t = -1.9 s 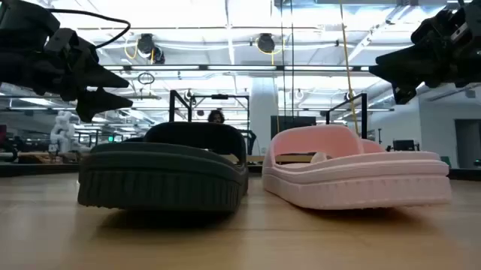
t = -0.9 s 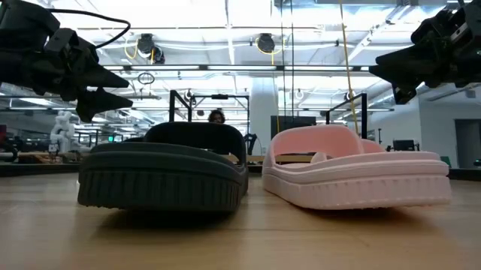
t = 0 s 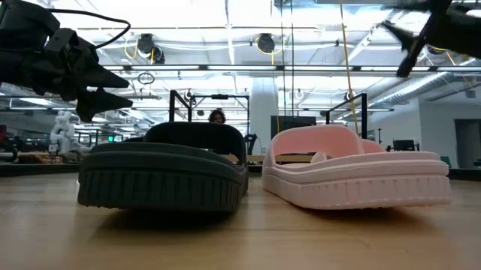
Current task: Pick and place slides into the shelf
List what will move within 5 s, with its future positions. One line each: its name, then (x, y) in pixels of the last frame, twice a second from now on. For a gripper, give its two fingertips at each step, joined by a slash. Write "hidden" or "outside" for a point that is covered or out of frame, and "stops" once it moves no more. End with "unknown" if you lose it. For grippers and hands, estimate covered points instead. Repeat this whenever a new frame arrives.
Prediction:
robot's left gripper: (133, 105)/(129, 87) (139, 59)/(131, 30) outside outside outside (135, 38)/(140, 22) (130, 69)/(119, 78) (146, 76)/(138, 81) (157, 84)/(158, 90) (156, 102)/(157, 110) (161, 122)/(159, 135)
robot's right gripper: (378, 9)/(373, 21) outside outside outside outside outside outside outside outside outside outside

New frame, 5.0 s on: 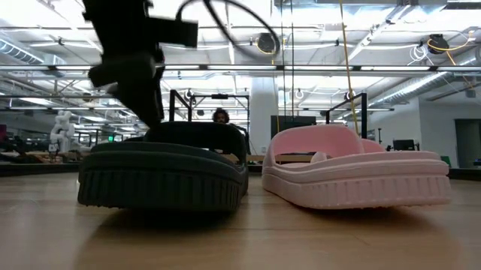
black slide sandal: (154, 164) (154, 164) (154, 164) (141, 164) (135, 164) (135, 164) (135, 164) (135, 164) (139, 165) (146, 167) (128, 141)
robot's left gripper: (161, 122)/(159, 135) (165, 135)/(165, 151) (162, 142)/(161, 159) (166, 138)/(165, 155) (173, 128)/(171, 143) (140, 127)/(133, 143) (140, 109)/(131, 121) (144, 109)/(138, 123) (169, 142)/(167, 164) (165, 150)/(163, 162) (157, 117)/(157, 117)

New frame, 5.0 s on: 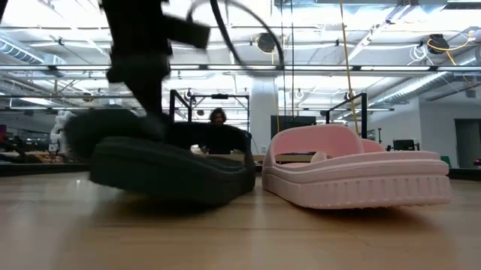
black slide sandal: (128, 141) (120, 43) (213, 13) (225, 66) (212, 111) (209, 122) (205, 130) (200, 137) (198, 141) stops
robot's left gripper: (157, 117)/(157, 117) (148, 38)/(148, 38) outside (227, 56)/(227, 56) (219, 97)/(219, 97) (216, 111)/(216, 111) (210, 121)/(210, 121) (208, 129)/(208, 129) (212, 131)/(212, 131) (213, 132)/(212, 134) (214, 131)/(212, 136)

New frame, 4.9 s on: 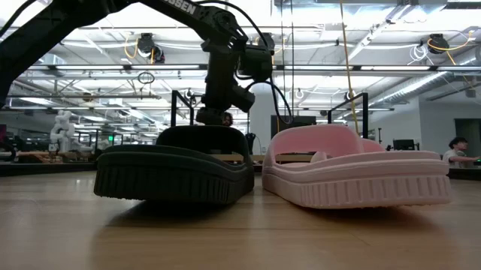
black slide sandal: (176, 167) (176, 167) (176, 167) (176, 167) (176, 167) (176, 167) (176, 167) (181, 167) (183, 151) (191, 72) (248, 25)
robot's left gripper: (214, 131)/(212, 135) (215, 130)/(213, 137) (212, 120)/(209, 129) (203, 101)/(200, 107) (189, 62)/(171, 61) (197, 27)/(175, 15) (222, 96)/(210, 105) (225, 128)/(217, 146) (213, 143)/(209, 157) (198, 87)/(198, 87) (244, 25)/(244, 25)

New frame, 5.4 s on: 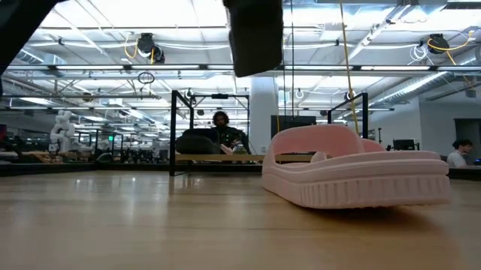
black slide sandal: (256, 33) (255, 60) (255, 87) (255, 114) (254, 119) (251, 108) (256, 98) (253, 102) (244, 116) (239, 132) (235, 138)
robot's left gripper: (253, 43)/(253, 43) (250, 66)/(250, 66) (248, 98)/(248, 98) (255, 112)/(255, 112) (257, 115)/(257, 115) (249, 112)/(249, 112) (263, 101)/(263, 101) (256, 97)/(256, 97) (247, 112)/(247, 112) (243, 128)/(243, 128) (241, 132)/(241, 132)

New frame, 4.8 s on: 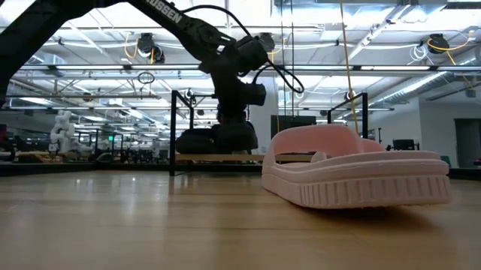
robot's left gripper: (241, 132)/(241, 132) (240, 134)/(240, 134) (239, 136)/(239, 136) (239, 137)/(239, 137) (239, 137)/(240, 138) (239, 137)/(240, 141) (238, 139)/(240, 145) (236, 143)/(237, 150) (238, 139)/(240, 146) (242, 138)/(243, 145) (238, 138)/(240, 145)

